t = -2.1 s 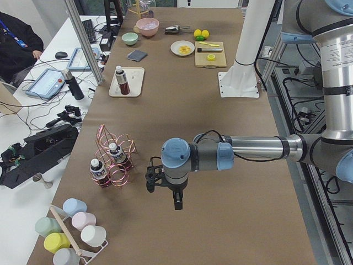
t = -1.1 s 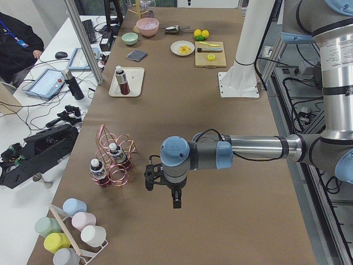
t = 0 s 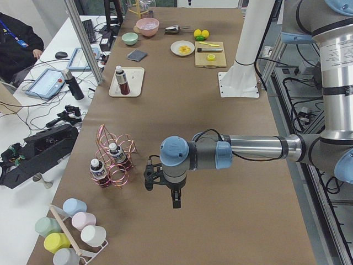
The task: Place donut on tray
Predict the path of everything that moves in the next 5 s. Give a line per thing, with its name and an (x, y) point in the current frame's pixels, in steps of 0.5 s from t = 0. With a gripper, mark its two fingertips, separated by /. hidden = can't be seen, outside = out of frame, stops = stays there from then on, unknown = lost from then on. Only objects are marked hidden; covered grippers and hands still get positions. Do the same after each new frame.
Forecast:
white plate: (183, 48) (183, 48) (183, 48) (183, 48) (183, 48) (183, 48) (183, 48) (183, 49) (177, 49) (170, 49) (158, 55)
yellow donut: (184, 50) (184, 50) (184, 50) (184, 50) (184, 50) (184, 50) (184, 50) (185, 50) (179, 50) (172, 50) (160, 56)
left gripper: (176, 208)/(176, 205) (177, 209)/(177, 206) (177, 209)/(177, 206) (176, 209)/(176, 206) (174, 209)/(174, 206) (172, 209)/(172, 207) (168, 210)/(168, 207) (169, 210)/(169, 207) (168, 210)/(168, 207) (166, 210)/(166, 207) (164, 210)/(164, 207)
right gripper: outside outside (185, 27)/(185, 25) (184, 33)/(184, 31) (183, 40)/(183, 38) (183, 44)/(183, 42) (183, 44)/(183, 42) (183, 43)/(183, 41) (178, 43)/(178, 41) (171, 43)/(171, 41) (159, 48)/(159, 46)

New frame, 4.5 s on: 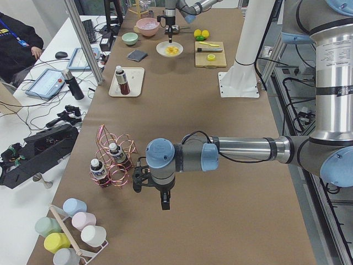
white plate: (169, 49) (157, 55) (145, 61) (133, 67) (133, 69) stops
yellow donut: (172, 50) (159, 57) (146, 63) (135, 69) (134, 71) stops
left gripper: (166, 210)/(166, 207) (164, 210)/(164, 207) (163, 210)/(163, 207) (161, 210)/(161, 207) (160, 210)/(160, 207) (160, 209)/(160, 207) (158, 209)/(158, 206) stops
right gripper: (170, 43)/(170, 41) (159, 48)/(158, 47) (147, 53)/(146, 52) (136, 59)/(135, 57) (135, 59)/(134, 58) (134, 60)/(133, 58) (131, 60)/(134, 55) (130, 58)/(135, 53) (140, 50)/(143, 46) (157, 38)/(159, 34) (168, 26)/(168, 23)

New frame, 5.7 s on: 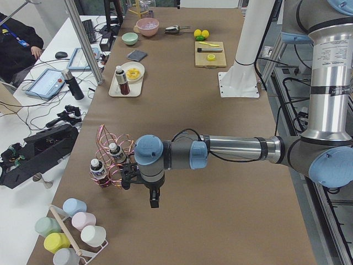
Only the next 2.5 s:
left gripper: (154, 208)/(154, 205) (152, 206)/(152, 203) (150, 204)/(150, 201) (148, 204)/(148, 201) stops

